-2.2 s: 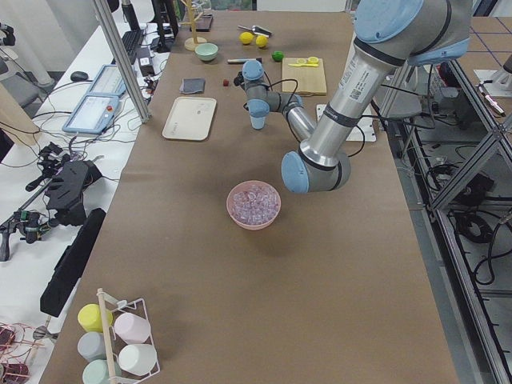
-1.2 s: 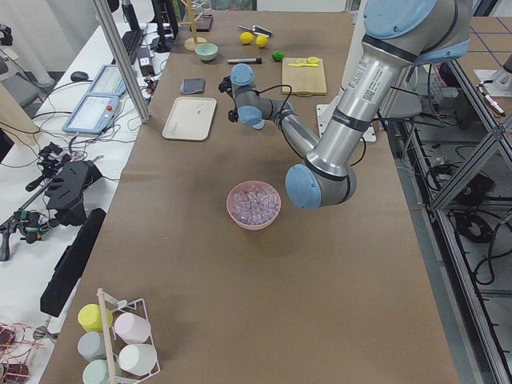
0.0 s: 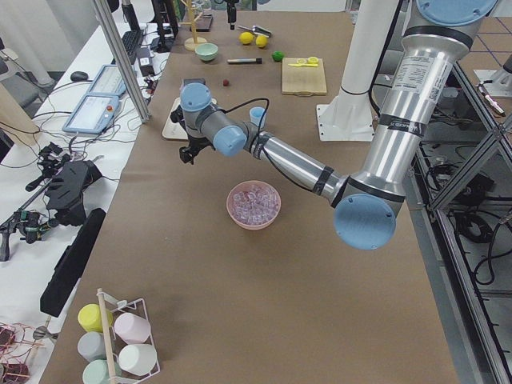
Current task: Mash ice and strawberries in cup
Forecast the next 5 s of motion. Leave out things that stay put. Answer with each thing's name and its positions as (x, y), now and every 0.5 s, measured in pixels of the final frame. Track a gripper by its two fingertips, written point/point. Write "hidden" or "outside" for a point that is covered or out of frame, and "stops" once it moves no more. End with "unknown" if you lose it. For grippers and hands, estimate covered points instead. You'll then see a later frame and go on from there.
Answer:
red strawberry: (226, 82) (226, 82) (226, 82) (226, 82) (226, 82) (226, 82) (226, 82) (222, 76) (219, 69) (220, 68) (228, 75)
robot's left gripper: (192, 163)/(212, 150) (181, 178)/(204, 166) (171, 195)/(197, 182) (176, 210)/(202, 196) (180, 213)/(205, 199) (180, 212)/(206, 198) (181, 211)/(207, 197) (181, 213)/(207, 199) (181, 213)/(207, 199) (183, 216)/(209, 202) (185, 220)/(211, 205)
robot's right gripper: (232, 31)/(230, 25) (234, 48)/(230, 41) (233, 67)/(228, 59) (227, 80)/(221, 72) (228, 86)/(222, 78) (228, 87)/(222, 79) (228, 88)/(223, 80) (226, 86)/(224, 83) (218, 73)/(216, 70) (219, 66)/(216, 63) (228, 72)/(225, 70)

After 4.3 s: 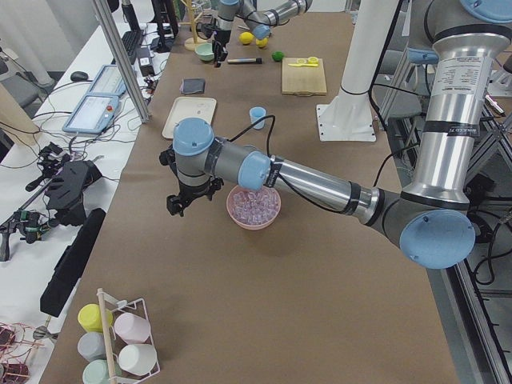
red strawberry: (217, 65) (225, 72) (233, 79) (240, 87) (246, 97) (252, 105) (255, 112) (258, 117) stops
robot's left gripper: (181, 214)/(208, 200) (185, 219)/(210, 204) (186, 224)/(211, 208) (189, 231)/(214, 214) (188, 231)/(212, 214) (186, 231)/(211, 215) (187, 232)/(212, 216) (187, 233)/(212, 216) (184, 229)/(209, 213) (178, 220)/(204, 205) (176, 214)/(202, 201)
robot's right gripper: (218, 68)/(215, 65) (224, 66)/(221, 64) (233, 79)/(230, 77) (242, 91)/(239, 88) (247, 99)/(244, 97) (254, 108)/(251, 105) (259, 111)/(253, 108) (259, 106)/(248, 99) (242, 83)/(234, 77) (229, 60)/(225, 54) (230, 50)/(229, 42)

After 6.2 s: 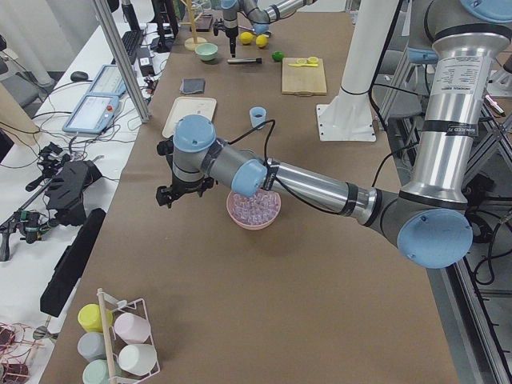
steel muddler with black tip: (244, 61) (244, 61) (244, 61) (244, 61) (244, 61) (244, 61) (244, 61) (239, 54) (230, 44) (225, 36) (224, 34)
robot's left gripper: (169, 206)/(198, 196) (165, 203)/(194, 195) (165, 203)/(194, 195) (163, 203)/(192, 195) (160, 203)/(190, 195) (159, 202)/(188, 195) (156, 199)/(186, 193) (154, 199)/(183, 192) (155, 199)/(184, 191) (165, 211)/(193, 201) (177, 228)/(204, 216)
robot's right gripper: (234, 59)/(234, 49) (235, 62)/(235, 53) (235, 63)/(236, 54) (234, 64)/(235, 56) (235, 65)/(235, 58) (235, 65)/(236, 60) (236, 64)/(236, 62) (230, 59)/(230, 57) (220, 47)/(220, 45) (214, 29)/(214, 27) (214, 20)/(213, 18)

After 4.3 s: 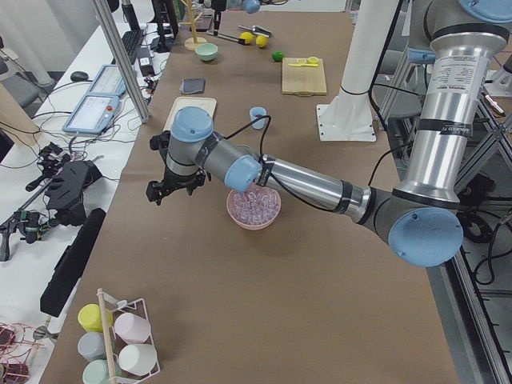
steel muddler with black tip: (226, 38) (225, 35) (224, 32) (226, 39) (231, 53) (236, 67) (240, 74) (243, 81) (246, 87) (249, 91) (250, 94)
robot's left gripper: (159, 203)/(188, 195) (172, 220)/(199, 209) (183, 239)/(209, 226) (186, 252)/(212, 236) (186, 255)/(211, 239) (187, 257)/(212, 241) (188, 260)/(212, 243) stops
robot's right gripper: (216, 36)/(216, 34) (213, 22)/(213, 21) (214, 21)/(213, 19) (215, 31)/(214, 30) (224, 42)/(222, 41) (231, 55)/(229, 55) (233, 61)/(231, 59) (238, 69)/(236, 67) (242, 76)/(241, 74) (245, 80)/(243, 77) (246, 84)/(245, 81)

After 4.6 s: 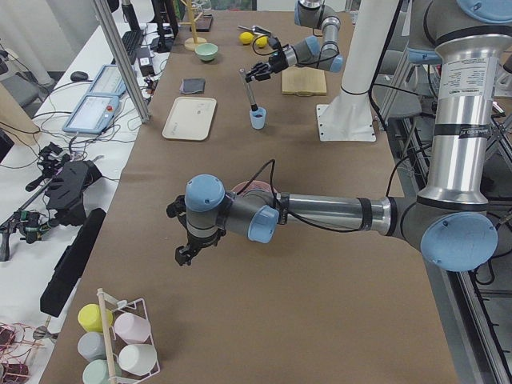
steel muddler with black tip: (249, 91) (250, 94) (252, 97) (251, 97) (247, 93) (246, 86) (249, 91) (251, 96) (253, 102) (248, 93) (244, 84)
robot's right gripper: (245, 80)/(244, 78) (247, 84)/(245, 81) (247, 87)/(246, 84) (248, 88)/(246, 86) (242, 82)/(241, 80) (242, 75)/(241, 73) (244, 80)/(242, 78) (246, 86)/(244, 83) (248, 91)/(246, 88) (248, 89)/(246, 86) (245, 76)/(243, 75)

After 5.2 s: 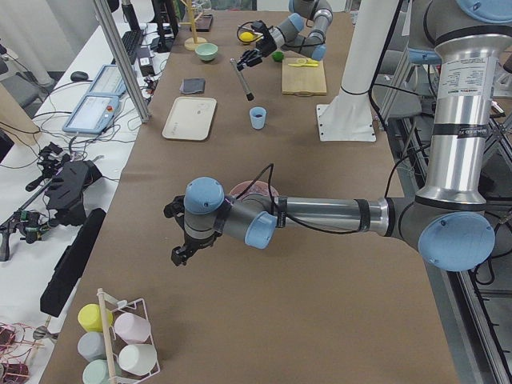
steel muddler with black tip: (242, 79) (236, 65) (231, 52) (231, 47) (237, 51) (243, 57) (247, 62) stops
robot's left gripper: (184, 262)/(208, 246) (182, 259)/(207, 243) (175, 242)/(201, 228) (174, 234)/(200, 221) (172, 228)/(199, 215) (168, 226)/(196, 213) (167, 225)/(195, 213) (167, 226)/(195, 214) (168, 229)/(194, 214) (170, 233)/(193, 214) (164, 226)/(182, 202)
robot's right gripper: (237, 69)/(235, 68) (220, 58)/(219, 57) (217, 45)/(216, 44) (221, 39)/(221, 39) (228, 49)/(228, 48) (235, 60)/(236, 59) (238, 63)/(238, 62) (235, 58)/(236, 55) (228, 41)/(229, 38) (226, 16)/(227, 12) (237, 2)/outside

